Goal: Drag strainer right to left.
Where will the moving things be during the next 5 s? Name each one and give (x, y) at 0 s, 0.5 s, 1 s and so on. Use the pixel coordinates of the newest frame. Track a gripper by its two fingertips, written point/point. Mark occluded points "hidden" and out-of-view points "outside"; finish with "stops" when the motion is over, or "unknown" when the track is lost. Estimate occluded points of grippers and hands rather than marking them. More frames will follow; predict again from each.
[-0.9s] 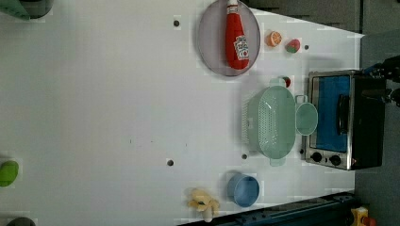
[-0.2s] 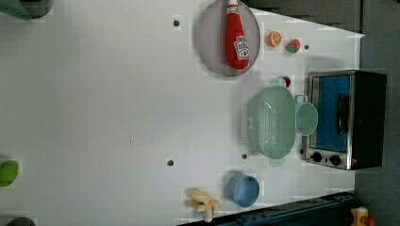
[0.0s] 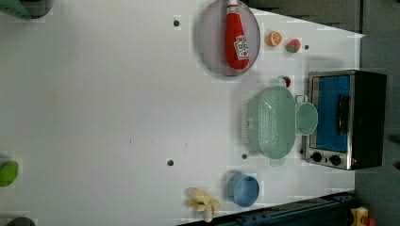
green oval strainer: (270, 122) (270, 122) (270, 122) (269, 121) (262, 120) (249, 122) (229, 125) (209, 123) (193, 120) (178, 118) (165, 117)
black robot gripper: (394, 130)/(393, 164) (318, 122)/(324, 150) (270, 108)/(277, 133) (260, 100)/(263, 126) (249, 106)/(252, 131) (237, 108)/(240, 133) (216, 110)/(218, 137) (195, 108)/(196, 136) (175, 105)/(177, 135) (155, 103)/(157, 134) (144, 101)/(147, 133)

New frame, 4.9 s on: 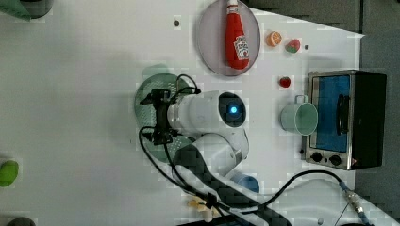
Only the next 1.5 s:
green oval strainer: (166, 117) (163, 119) (159, 121) (156, 123)
black robot gripper: (140, 102)/(143, 134) (156, 98)/(162, 130) (172, 94)/(182, 126) (186, 91)/(199, 123)

